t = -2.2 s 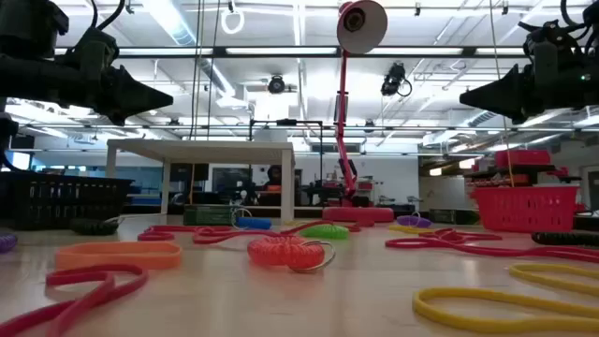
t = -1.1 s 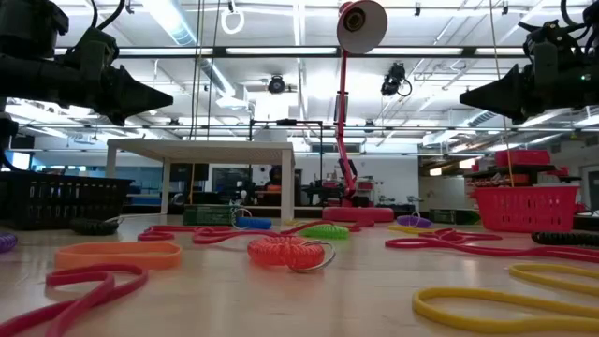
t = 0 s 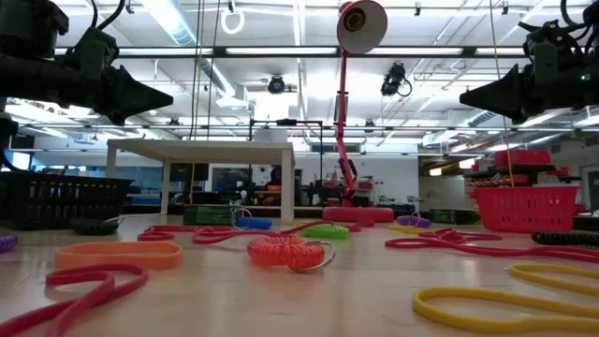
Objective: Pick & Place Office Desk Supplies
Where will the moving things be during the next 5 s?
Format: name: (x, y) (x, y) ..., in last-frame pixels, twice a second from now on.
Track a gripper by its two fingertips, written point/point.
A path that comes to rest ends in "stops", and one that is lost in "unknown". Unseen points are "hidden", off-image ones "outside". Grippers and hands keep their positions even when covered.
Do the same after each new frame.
robot's left gripper: (172, 102)/(172, 102) (173, 94)/(173, 93) (174, 80)/(174, 79) (180, 98)/(180, 98) (202, 79)/(201, 75) (234, 87)/(233, 84) (252, 91)/(252, 91) (250, 123)/(249, 123) (243, 170)/(240, 171) (229, 209)/(226, 211) (224, 219)/(220, 221)

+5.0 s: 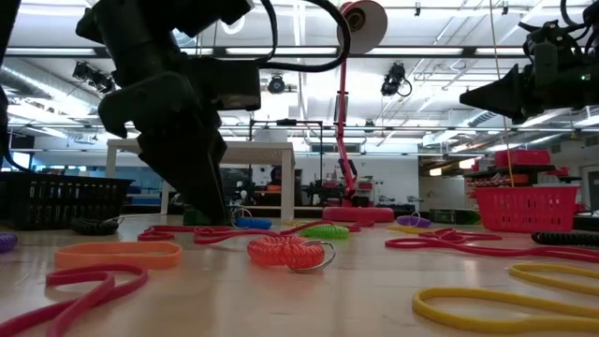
black plastic basket: (64, 200) (64, 200) (64, 200) (64, 200) (64, 200) (64, 200) (75, 192) (87, 172) (93, 136) (106, 101) (122, 83)
robot's left gripper: (224, 219)/(220, 221) (209, 222)/(203, 226) (215, 231)/(201, 239) (194, 200)/(181, 205) (126, 164)/(123, 169) (107, 188)/(103, 194) (98, 191)/(98, 192) (112, 149)/(111, 149) (98, 93)/(95, 91) (108, 44)/(105, 41) (111, 39)/(108, 37)

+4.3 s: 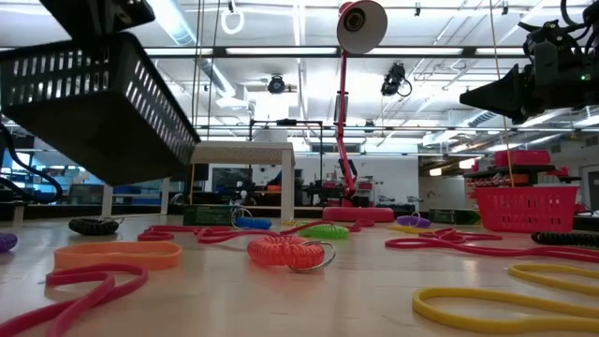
black plastic basket: (100, 109) (116, 90) (131, 72) (147, 53) (178, 68) (209, 82) (223, 92) (226, 100) (235, 103) (258, 107) (266, 123)
robot's left gripper: (102, 59)/(99, 57) (111, 39)/(108, 37) (111, 39)/(108, 37) outside (202, 25)/(201, 24) (226, 58)/(225, 58) (231, 73)/(230, 73) (234, 82)/(234, 82) (243, 86)/(243, 86) (261, 91)/(261, 91) (273, 111)/(273, 111)

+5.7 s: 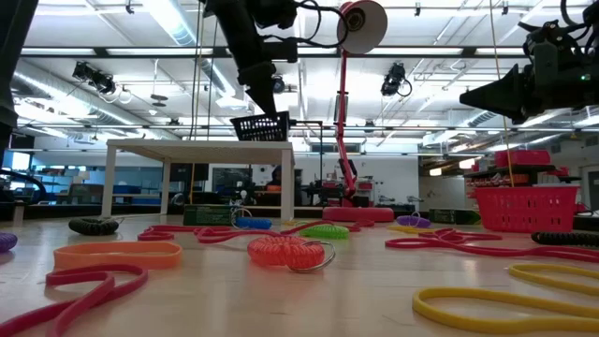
robot's left gripper: (274, 121)/(274, 121) (275, 122)/(275, 122) (276, 121)/(276, 122) (277, 120)/(277, 120) (279, 118)/(279, 119) (279, 118)/(279, 119) (284, 94)/(285, 94) (245, 61)/(246, 60) (226, 47)/(226, 47) (216, 68)/(216, 68) (196, 58)/(195, 58)

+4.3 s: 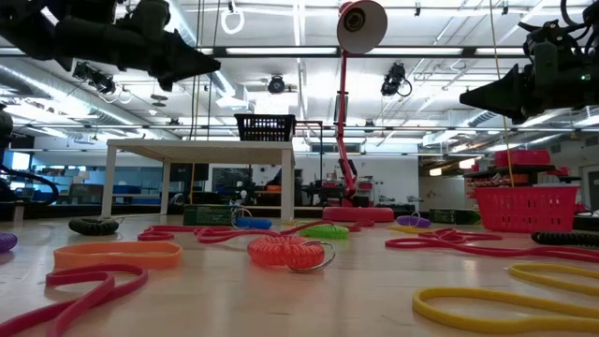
red plastic basket: (526, 209) (526, 209) (526, 209) (526, 209) (526, 209) (526, 209) (526, 209) (523, 208) (499, 195) (386, 156) (270, 147)
purple coil keychain: (414, 221) (414, 221) (414, 221) (414, 221) (414, 221) (414, 221) (414, 221) (414, 221) (411, 221) (398, 221) (390, 221)
robot's left gripper: (220, 65)/(220, 64) (195, 54)/(195, 53) (196, 61)/(196, 60) (196, 61)/(196, 61) (196, 65)/(196, 64) (197, 65)/(196, 65) stops
robot's right gripper: (460, 99)/(460, 100) (460, 99)/(460, 100) (461, 78)/(461, 81) (456, 124)/(456, 125) (477, 152)/(477, 152) (530, 162)/(531, 161) (526, 187)/(530, 183) (519, 191)/(520, 190) (495, 166)/(495, 166) (395, 78)/(395, 78) (265, 77)/(265, 77)

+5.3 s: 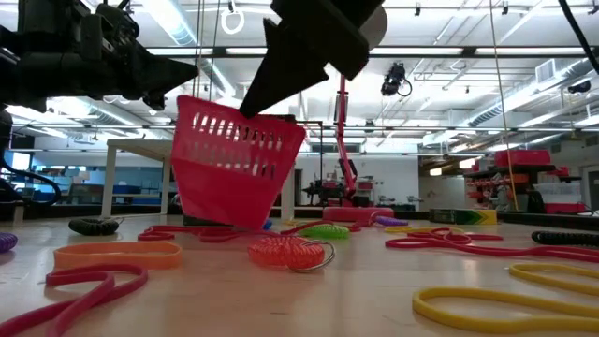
red plastic basket: (235, 163) (216, 183) (201, 199) (201, 199) (201, 199) (201, 199) (201, 199) (201, 199) (201, 199) (204, 166) (206, 133)
robot's left gripper: (198, 70)/(198, 70) (198, 73)/(198, 72) (198, 83)/(198, 83) (206, 89)/(206, 88) (201, 78)/(201, 76) (210, 65)/(198, 52) (214, 124)/(187, 115) (202, 157)/(182, 158) (192, 164)/(176, 167) (212, 194)/(198, 200) (201, 171)/(200, 171)
robot's right gripper: (247, 112)/(247, 112) (224, 102)/(229, 99) (291, 99)/(291, 99) (346, 92)/(347, 92) (367, 92)/(367, 92) stops

